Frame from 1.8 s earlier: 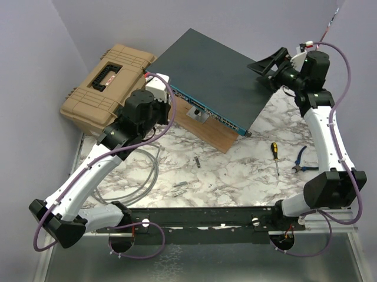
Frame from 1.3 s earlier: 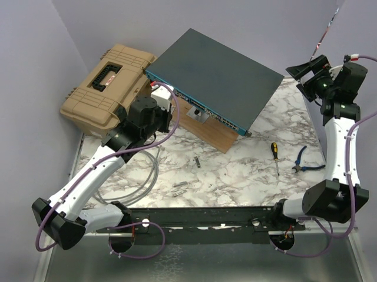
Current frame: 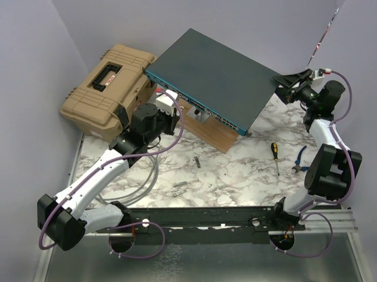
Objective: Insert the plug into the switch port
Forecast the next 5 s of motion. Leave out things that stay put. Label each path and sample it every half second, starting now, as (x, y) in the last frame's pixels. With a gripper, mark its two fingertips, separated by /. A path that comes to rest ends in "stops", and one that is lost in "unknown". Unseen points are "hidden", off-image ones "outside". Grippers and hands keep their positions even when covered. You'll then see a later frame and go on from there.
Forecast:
robot's left gripper: (177, 115)/(179, 116) (180, 115)/(182, 116) (180, 112)/(182, 113) (177, 107)/(179, 108) (178, 106)/(180, 107) (178, 106)/(180, 107) (179, 104)/(180, 105) (179, 103)/(181, 104) (180, 101)/(182, 102) (181, 100)/(183, 101) (178, 94)/(186, 98)

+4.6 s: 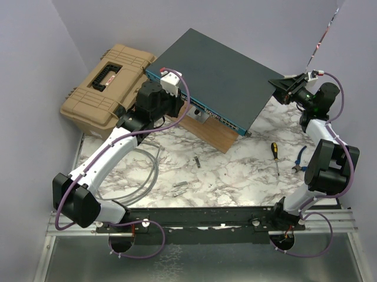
robot's left gripper: (181, 100)/(183, 101) (178, 93)/(186, 97) (173, 102)/(180, 105) (176, 109)/(178, 110) (179, 105)/(180, 106) (181, 101)/(183, 102) (183, 101)/(184, 101) (184, 99)/(184, 99) (186, 101)/(186, 101) (182, 98)/(183, 98) (180, 93)/(181, 94)

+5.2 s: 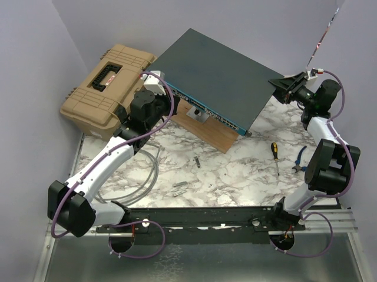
robot's left gripper: (179, 97)/(179, 97) (180, 100)/(180, 100) (181, 98)/(181, 98) (181, 98)/(181, 98) (181, 100)/(181, 100) (182, 99)/(182, 99) (185, 100)/(185, 100) (185, 101)/(185, 101) (170, 111)/(179, 112) (164, 132)/(177, 133) (173, 148)/(187, 151)
robot's right gripper: (269, 82)/(268, 88) (269, 82)/(268, 88) (269, 81)/(268, 88) (269, 81)/(268, 88) (269, 81)/(268, 88) (269, 81)/(268, 88) (269, 82)/(268, 88) (269, 82)/(268, 89) (271, 80)/(270, 90) (281, 73)/(286, 87) (286, 70)/(296, 82)

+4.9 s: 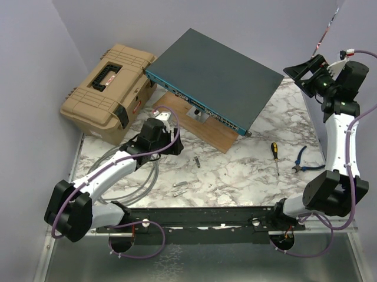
small metal plug module: (197, 162) (197, 162) (198, 163) hidden hidden hidden hidden hidden (201, 172) stops
robot's left gripper: (169, 145)/(183, 147) (186, 152)/(199, 157) (198, 150)/(209, 156) (200, 155)/(210, 161) (193, 160)/(203, 166) (193, 160)/(203, 167) (196, 158)/(206, 165) (192, 163)/(202, 170) (194, 170)/(203, 178) (193, 166)/(199, 173) (196, 170)/(199, 175)

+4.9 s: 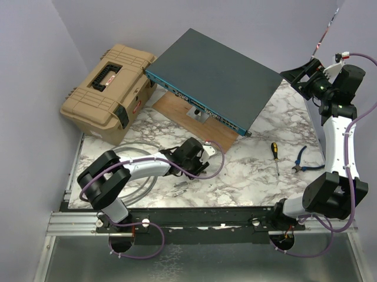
small metal plug module: (201, 172) (201, 171) hidden hidden hidden (199, 118) (195, 113) (198, 119) (200, 123) stops
robot's left gripper: (195, 169)/(199, 175) (196, 171)/(198, 175) (198, 173)/(198, 175) (198, 170)/(199, 171) (203, 147)/(204, 149) (190, 119)/(192, 121) (189, 115)/(190, 117) (194, 123)/(195, 124) (197, 126)/(197, 128) stops
robot's right gripper: (282, 73)/(292, 84) (282, 73)/(292, 84) (282, 73)/(292, 84) (283, 72)/(293, 83) (273, 68)/(284, 75) (249, 81)/(258, 79) (225, 113)/(229, 94) (212, 128)/(210, 108) (207, 127)/(205, 114) (205, 125)/(204, 117) (204, 125)/(203, 118)

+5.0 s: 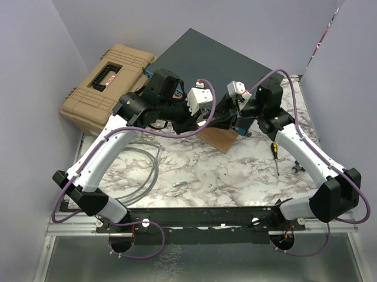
small metal plug module: (202, 123) (202, 122) (201, 121) (200, 118) (201, 117) (201, 117) (201, 117) (200, 116) (191, 112) (186, 111) (181, 111)
robot's left gripper: (197, 126)/(198, 128) (198, 126)/(198, 128) (190, 120)/(195, 131) (188, 115)/(194, 125) (195, 114)/(199, 124) (197, 115)/(199, 120) (198, 117)/(199, 120) (198, 118)/(199, 120) (191, 115)/(192, 116) (172, 114)/(174, 115) (169, 118)/(170, 119)
robot's right gripper: (204, 125)/(203, 118) (204, 122)/(203, 121) (203, 120)/(203, 119) (206, 116)/(206, 115) (206, 115)/(206, 114) (207, 115)/(206, 114) (207, 115)/(206, 114) (207, 115)/(206, 114) (206, 118)/(206, 106) (212, 96)/(224, 80) (256, 70)/(277, 68)

